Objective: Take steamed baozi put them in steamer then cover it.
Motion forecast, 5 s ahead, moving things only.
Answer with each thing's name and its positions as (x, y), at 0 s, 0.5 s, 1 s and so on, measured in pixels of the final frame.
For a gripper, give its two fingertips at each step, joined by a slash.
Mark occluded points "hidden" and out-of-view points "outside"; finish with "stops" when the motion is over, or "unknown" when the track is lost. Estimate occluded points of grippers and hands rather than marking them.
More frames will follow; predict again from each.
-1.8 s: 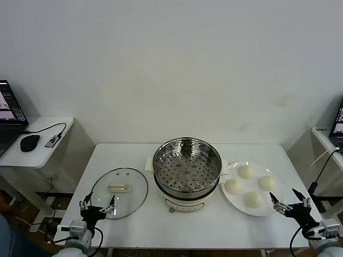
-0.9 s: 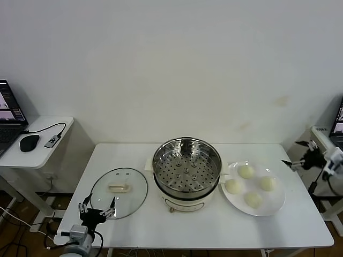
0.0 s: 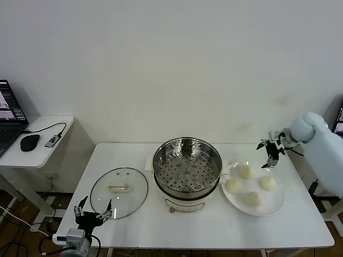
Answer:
white baozi: (246, 172) (246, 172) (246, 172) (246, 172) (246, 164) (245, 151) (226, 134) (200, 130) (191, 141) (187, 149) (185, 152)
robot's left gripper: (89, 197)/(112, 201) (89, 199)/(112, 202) (90, 200)/(113, 203) (91, 200)/(114, 204) (91, 201)/(114, 204) (90, 198)/(112, 202) (83, 196)/(107, 199) (83, 199)/(107, 202) (85, 203)/(108, 206) (85, 205)/(108, 208) (87, 206)/(110, 210)
robot's right gripper: (257, 155)/(262, 173) (252, 163)/(256, 180) (248, 164)/(251, 180) (247, 165)/(250, 181) (249, 166)/(251, 178) (247, 144)/(249, 157) (215, 123)/(221, 135) (191, 130)/(203, 140) (184, 144)/(199, 149) (181, 150)/(195, 155) (180, 152)/(193, 157)

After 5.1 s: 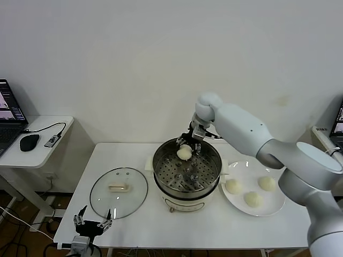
white baozi: (233, 186) (233, 186) (233, 186) (233, 186) (233, 186) (233, 186) (233, 186) (233, 186) (233, 186) (233, 185) (224, 174)
robot's right gripper: (180, 153)/(193, 157) (179, 149)/(196, 157) (197, 128)/(209, 145) (240, 136)/(245, 155) (252, 161)/(256, 180) (243, 175)/(247, 193) (236, 178)/(240, 196) (234, 178)/(238, 196) (234, 178)/(237, 196) (236, 180)/(238, 193) (243, 164)/(245, 177)

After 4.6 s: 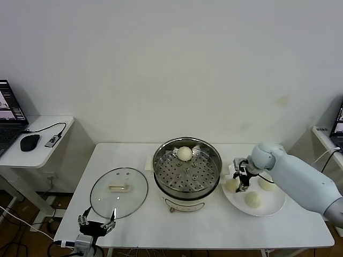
white baozi: (233, 185) (221, 171) (210, 157) (197, 147) (180, 158) (170, 166) (168, 170) stops
robot's left gripper: (92, 207)/(115, 212) (90, 201)/(113, 206) (87, 198)/(111, 202) (87, 195)/(111, 199) (87, 195)/(111, 198) (89, 196)/(113, 199) (91, 197)/(114, 201) (92, 200)/(115, 204) (94, 206)/(117, 209) (96, 207)/(118, 210) (96, 209)/(119, 212)
robot's right gripper: (237, 179)/(239, 192) (242, 158)/(245, 171) (225, 139)/(227, 153) (191, 145)/(193, 158) (174, 157)/(176, 170) (170, 161)/(172, 176) (185, 147)/(189, 165) (240, 151)/(247, 171) (260, 176)/(267, 196) (263, 188)/(269, 207) (258, 191)/(263, 210)

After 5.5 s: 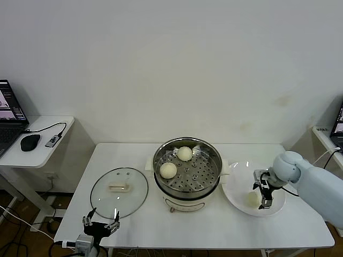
white baozi: (253, 200) (253, 200) (254, 197) (247, 174) (240, 151) (220, 159) (200, 167) (187, 177) (185, 182) stops
robot's left gripper: (97, 209)/(119, 212) (97, 209)/(119, 213) (98, 209)/(120, 213) (99, 207)/(121, 210) (93, 206)/(116, 210) (88, 206)/(111, 208) (87, 204)/(111, 206) (87, 205)/(111, 207) (87, 205)/(111, 207) (87, 204)/(111, 206) (90, 201)/(114, 205)
robot's right gripper: (255, 192)/(259, 210) (254, 193)/(258, 211) (256, 191)/(259, 205) (258, 175)/(260, 188) (234, 144)/(240, 157) (203, 147)/(216, 156) (188, 168)/(203, 171) (179, 180)/(194, 180) (177, 184)/(193, 184) (182, 168)/(204, 171) (225, 139)/(241, 155)

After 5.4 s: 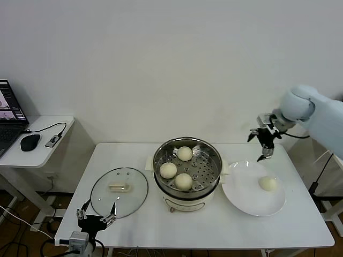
white baozi: (267, 183) (267, 183) (267, 183) (267, 183) (267, 183) (267, 183) (269, 176) (245, 155) (223, 149) (204, 152) (202, 162)
robot's left gripper: (91, 200)/(115, 204) (93, 204)/(116, 207) (92, 206)/(115, 209) (93, 208)/(116, 211) (94, 209)/(116, 212) (94, 209)/(116, 212) (94, 205)/(117, 209) (92, 201)/(115, 205) (90, 197)/(114, 201) stops
robot's right gripper: (254, 145)/(261, 164) (263, 160)/(268, 178) (266, 172)/(272, 189) (268, 175)/(275, 192) (268, 176)/(274, 193) (267, 178)/(271, 191) (269, 170)/(272, 182) (247, 146)/(250, 159) (219, 144)/(222, 157) (205, 149)/(208, 161) (205, 159)/(207, 171)

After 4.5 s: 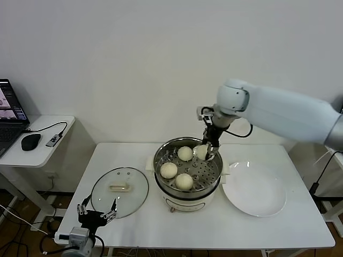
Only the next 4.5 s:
white baozi: (204, 152) (202, 162) (205, 166) stops
robot's left gripper: (92, 195)/(116, 200) (93, 196)/(116, 201) (95, 196)/(118, 201) (95, 193)/(118, 197) (94, 192)/(118, 195) (94, 191)/(117, 193) (91, 187)/(113, 194) (102, 179)/(114, 192) (110, 177)/(117, 190) (114, 175)/(118, 187)
robot's right gripper: (205, 149)/(208, 161) (205, 159)/(207, 171) (207, 160)/(209, 175) (211, 143)/(212, 161) (225, 119)/(215, 138) (254, 124)/(234, 135) (292, 167)/(269, 167) (304, 181)/(280, 178) (308, 187)/(284, 183) (313, 189)/(288, 184)

